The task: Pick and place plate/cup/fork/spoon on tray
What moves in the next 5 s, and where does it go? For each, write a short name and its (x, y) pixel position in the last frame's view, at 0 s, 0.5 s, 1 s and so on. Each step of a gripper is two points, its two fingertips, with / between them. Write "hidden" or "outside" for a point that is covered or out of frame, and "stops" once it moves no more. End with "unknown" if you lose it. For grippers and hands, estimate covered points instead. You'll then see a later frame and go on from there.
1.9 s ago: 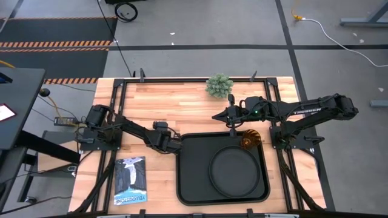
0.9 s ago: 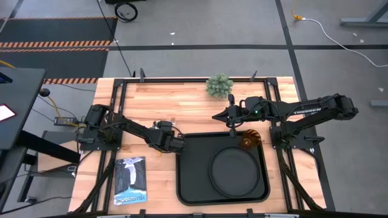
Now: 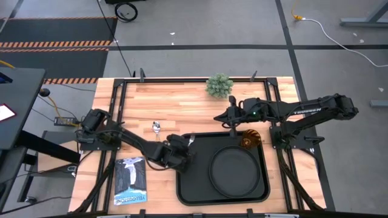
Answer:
fork with red-orange handle: (186, 151) (195, 160) (201, 167) (204, 171) (203, 173) (202, 173) (199, 174) (201, 172) stops
robot's left gripper: (189, 147)/(189, 147) (198, 155)/(199, 155) (203, 162)/(204, 162) (207, 165)/(207, 165) (206, 167)/(207, 167) (203, 168)/(203, 168) (200, 169)/(201, 169) (202, 169)/(202, 169) (203, 168)/(204, 169) stops
robot's right gripper: (214, 119)/(214, 119) (225, 128)/(225, 128) (233, 130)/(233, 130) stops

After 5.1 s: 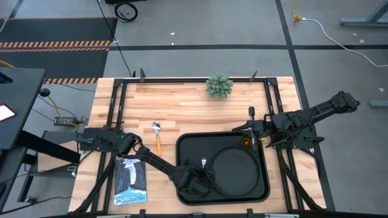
robot's left gripper: (201, 169)/(205, 169) (202, 167)/(205, 168) (192, 165)/(193, 166) (176, 151)/(176, 152) (163, 136)/(164, 137) (150, 135)/(151, 135) (148, 131)/(152, 133) (149, 127)/(154, 128) (154, 132)/(161, 133) (155, 136)/(161, 136) (156, 138)/(162, 139)
robot's right gripper: (233, 130)/(233, 130) (233, 131)/(233, 131) (233, 131)/(233, 130) (233, 124)/(233, 124) (240, 117)/(240, 117) stops

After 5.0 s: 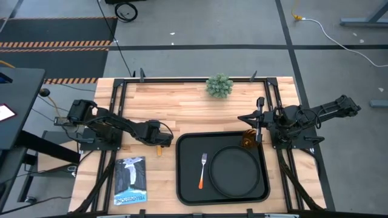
spoon with yellow-orange handle: (158, 139) (158, 139) (159, 140) (162, 138) (175, 142) (188, 157) (192, 167) (192, 170) stops
robot's left gripper: (156, 138)/(162, 139) (156, 139)/(161, 139) (158, 140)/(160, 140) (160, 137)/(162, 137) (174, 141)/(175, 142) (189, 157)/(190, 157) (192, 166)/(194, 166) (192, 171)/(193, 171) (192, 171)/(195, 171) (191, 171)/(196, 172) (190, 166)/(194, 168)

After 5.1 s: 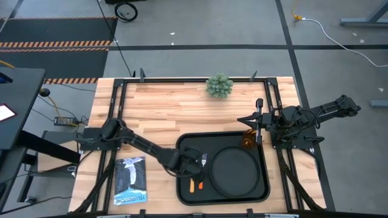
robot's left gripper: (193, 164)/(197, 167) (204, 150)/(206, 154) (207, 150)/(208, 154) (208, 150)/(210, 154) (208, 150)/(209, 154) (205, 149)/(207, 153) (207, 147)/(209, 151) (200, 141)/(200, 146) (195, 114)/(194, 118) (183, 115)/(182, 120) (178, 119)/(178, 123)
robot's right gripper: (238, 120)/(238, 120) (238, 120)/(238, 120) (238, 120)/(238, 120) (238, 120)/(238, 120) (238, 120)/(238, 120) (238, 120)/(238, 120) (238, 120)/(238, 120) (242, 121)/(242, 121) (248, 121)/(248, 120) (246, 121)/(246, 121) (245, 124)/(245, 124)

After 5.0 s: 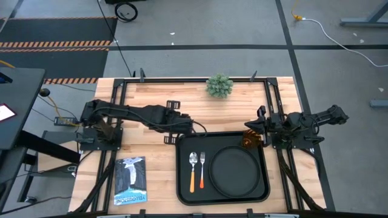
robot's left gripper: (178, 119)/(178, 123) (174, 126)/(175, 131) (180, 132)/(180, 138) (180, 131)/(180, 136) (172, 133)/(171, 138) (143, 132)/(141, 137) (142, 133)/(140, 138) (142, 140)/(139, 145) (146, 145)/(143, 149) stops

